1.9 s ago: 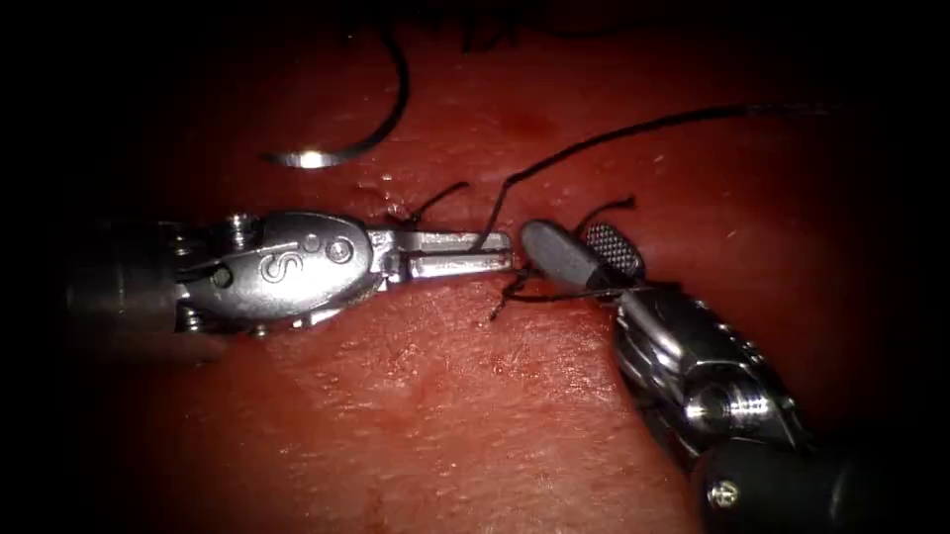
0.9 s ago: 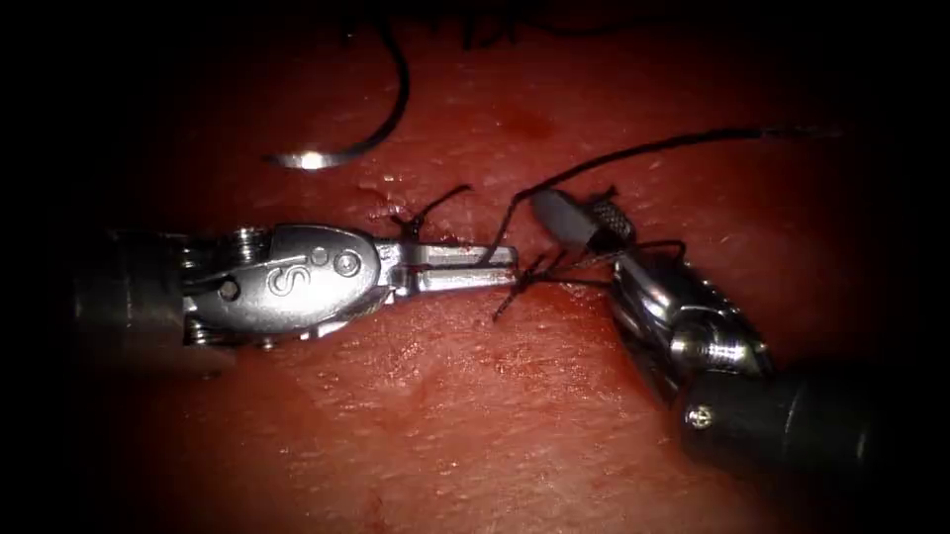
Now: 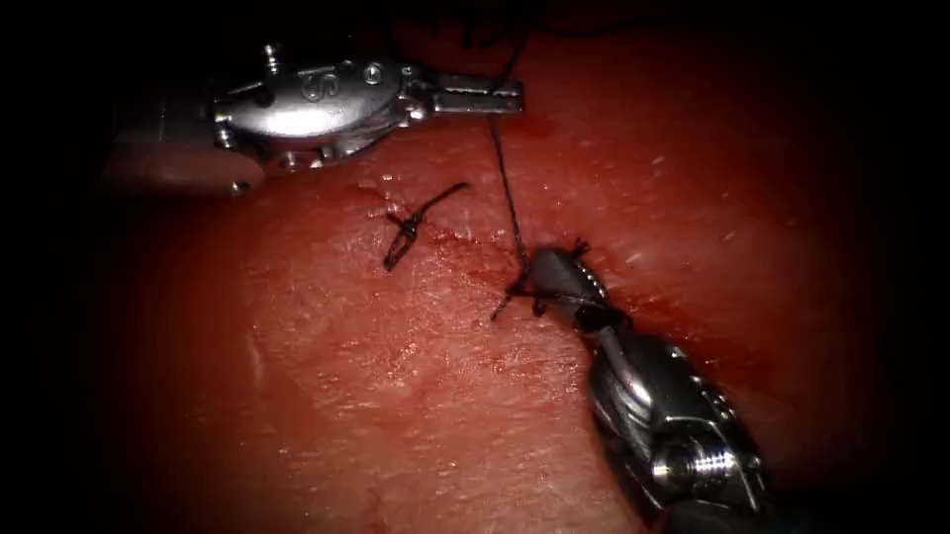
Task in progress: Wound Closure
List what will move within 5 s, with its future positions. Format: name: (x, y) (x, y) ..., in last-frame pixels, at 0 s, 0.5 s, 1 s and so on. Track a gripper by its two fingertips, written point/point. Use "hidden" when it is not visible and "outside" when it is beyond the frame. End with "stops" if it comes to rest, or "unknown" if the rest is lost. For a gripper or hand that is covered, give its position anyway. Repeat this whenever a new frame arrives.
long black suture thread: (505, 171) (525, 145) (539, 145) (556, 145) (566, 147) (561, 148) (561, 148) (561, 148) (579, 151) (598, 154) (616, 157)
short black suture tail: (570, 260) (511, 294) (501, 320) (498, 336) (499, 351) (496, 371) stops
right gripper: (536, 254)/(555, 249) (488, 282)/(503, 276) (476, 315)/(493, 309) (473, 337)/(491, 330) (456, 378)/(505, 346) (432, 399)/(524, 330) (459, 307)/(543, 238) (485, 215)/(563, 147) (468, 207)/(522, 155) (451, 198)/(482, 164) (433, 190)/(442, 172)

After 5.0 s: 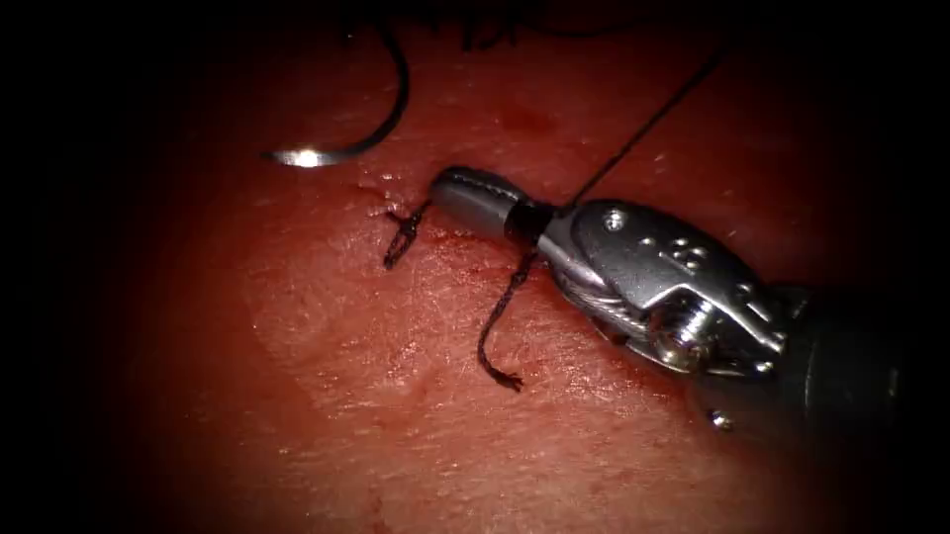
long black suture thread: (616, 157) hidden hidden hidden (330, 178) (332, 262) (331, 312) stops
left gripper: outside outside (491, 35)/(495, 68) (413, 122)/(421, 222) (334, 210)/(347, 377) (270, 362)/(261, 495) (196, 396)/(183, 525) (304, 321)/(321, 469) (426, 307)/(451, 423) (471, 333)/(486, 404) (516, 360)/(521, 385)
right gripper: (433, 190)/(442, 172) (594, 258)/(624, 200) (676, 332)/(717, 246) (642, 415)/(678, 318) (608, 499)/(638, 391) (580, 532)/(617, 430) (579, 530)/(630, 414) (593, 482)/(638, 358) (599, 451)/(637, 330) stops

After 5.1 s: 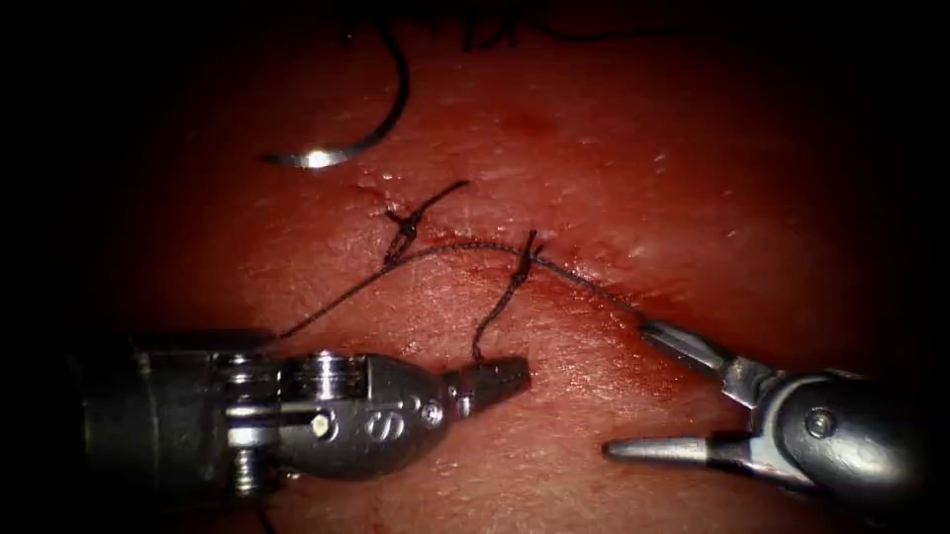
long black suture thread: (330, 309) (330, 309) (330, 310) (328, 313) (325, 316) (324, 317) (324, 316) (324, 316) (325, 319) (327, 325) (330, 332)
short black suture tail: (491, 369) (489, 344) (487, 334) (487, 342) (487, 347) (465, 335) (262, 276) (160, 236) (176, 240) (158, 268) (141, 297)
left gripper: (525, 365)/(528, 381) (512, 337)/(516, 357) (510, 326)/(514, 349) (519, 336)/(522, 359) (521, 344)/(524, 366) (498, 346)/(500, 368) (289, 278)/(292, 301) (182, 228)/(186, 248) (195, 233)/(205, 263) (174, 263)/(195, 322) (153, 294)/(186, 381)
right gripper: (604, 449)/(641, 326) (533, 391)/(558, 273) (469, 351)/(484, 237) (419, 335)/(437, 225) (393, 299)/(410, 239) (400, 303)/(426, 233) (455, 329)/(508, 217) (517, 341)/(579, 222) (545, 352)/(608, 231) (548, 363)/(610, 242) (551, 374)/(612, 252)

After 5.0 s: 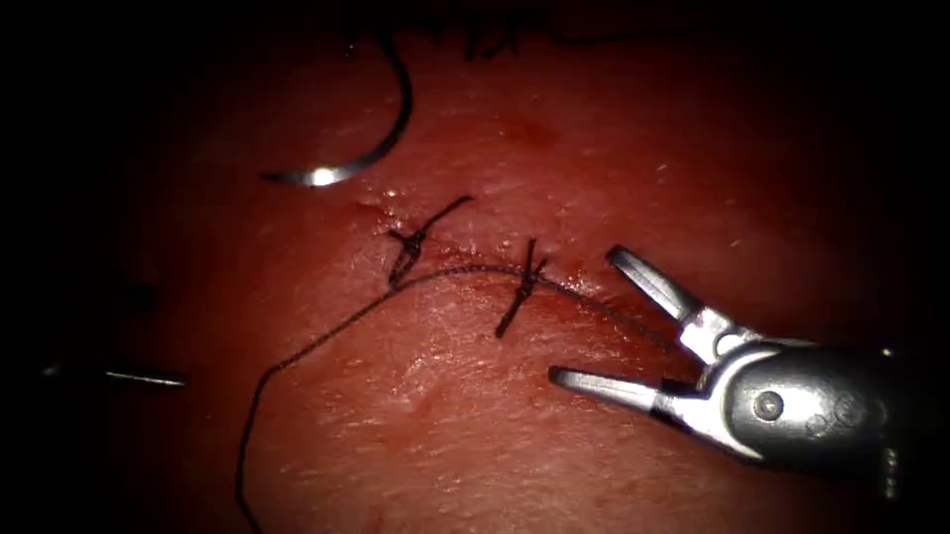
long black suture thread: (330, 332) (327, 328) (327, 320) (325, 319) (322, 318) (321, 316) stops
short black suture tail: (141, 297) (134, 418) (186, 319) (252, 280) (258, 263) (201, 266) (191, 284) (181, 303) (213, 309) (252, 273) (195, 272)
left gripper: (153, 294)/(186, 381) (148, 415)/(157, 524) (195, 311)/(212, 441) (261, 275)/(273, 371) (268, 260)/(270, 326) (211, 262)/(206, 335) (197, 276)/(198, 376) (183, 290)/(190, 417) (219, 296)/(225, 431) (262, 271)/(260, 337) (211, 261)/(195, 306)
right gripper: (551, 374)/(612, 252) (548, 387)/(607, 266) (543, 397)/(602, 274) (534, 400)/(594, 278) (525, 402)/(585, 281) (520, 407)/(580, 286) (519, 410)/(578, 290) (517, 414)/(577, 293) (513, 418)/(573, 296) (498, 422)/(558, 302) (492, 424)/(550, 306)

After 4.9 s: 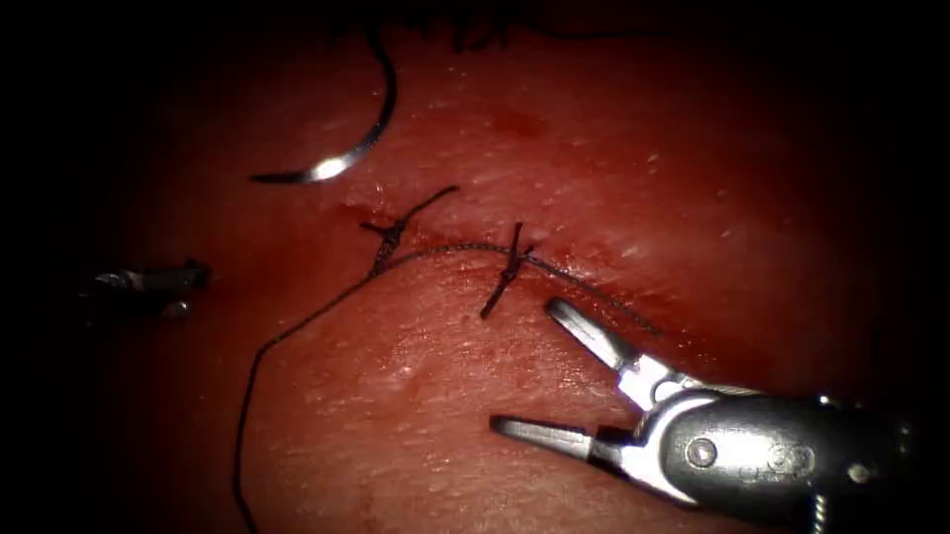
curved suture needle: (356, 139) (359, 136) (362, 133) (364, 131) (364, 131) (364, 131) (360, 106) (409, 135) (490, 222) (569, 291) (609, 306)
short black suture tail: (197, 273) (188, 271) (178, 268) (172, 267) (172, 267) (172, 267) (172, 267) hidden (172, 267) stops
left gripper: (208, 273)/(188, 310) (223, 213)/(223, 291) (239, 153)/(257, 272) (270, 110)/(301, 240) (325, 92)/(361, 187) (322, 128)/(349, 214) (324, 122)/(334, 161) (352, 170)/(356, 198) (417, 265)/(421, 301) (486, 332)/(491, 367) (517, 338)/(520, 369)
right gripper: (491, 424)/(549, 306) (496, 425)/(554, 307) (500, 427)/(558, 308) (525, 432)/(583, 314) (579, 445)/(637, 326) (573, 454)/(631, 340) (576, 469)/(632, 355) (612, 479)/(656, 361) (664, 452)/(697, 329) (675, 409)/(708, 289) (646, 343)/(682, 231)

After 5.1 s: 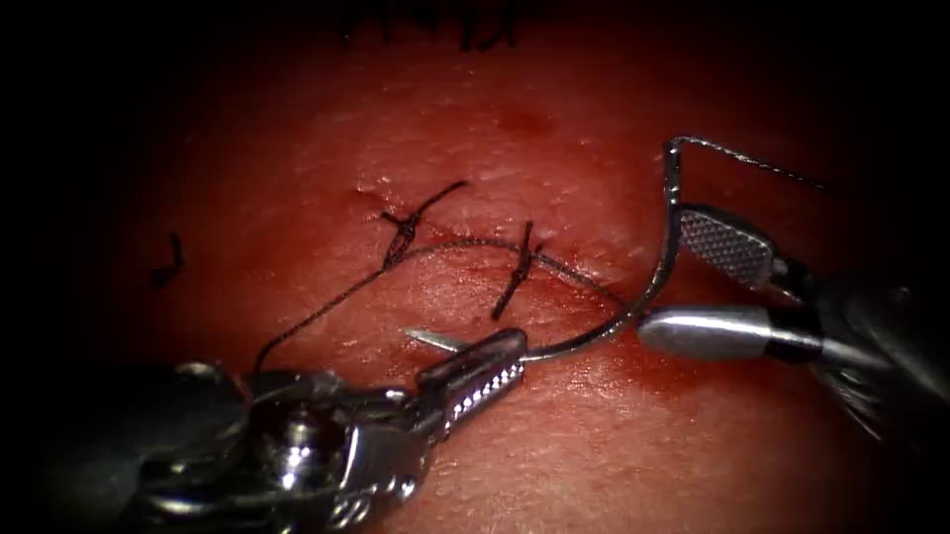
curved suture needle: (615, 307) (628, 311) (671, 315) (701, 317) (694, 325) (668, 343) (641, 360) (620, 338) (612, 363) stops
left gripper: (521, 337)/(524, 368) (530, 338)/(531, 369) (496, 269)/(537, 456) (515, 224)/(572, 463) (586, 245)/(622, 398) (610, 308)/(631, 398) (634, 371)/(640, 399) (623, 341)/(625, 374) (626, 360)/(632, 387) (629, 363)/(634, 392) (631, 365)/(635, 396)
right gripper: (640, 328)/(675, 218) (604, 325)/(637, 221) (656, 304)/(674, 237) (687, 300)/(696, 251) (678, 323)/(687, 268) (658, 352)/(667, 294) (638, 381)/(647, 320) (635, 423)/(687, 257) (620, 406)/(704, 251) (611, 351)/(668, 252) (604, 307)/(640, 254)

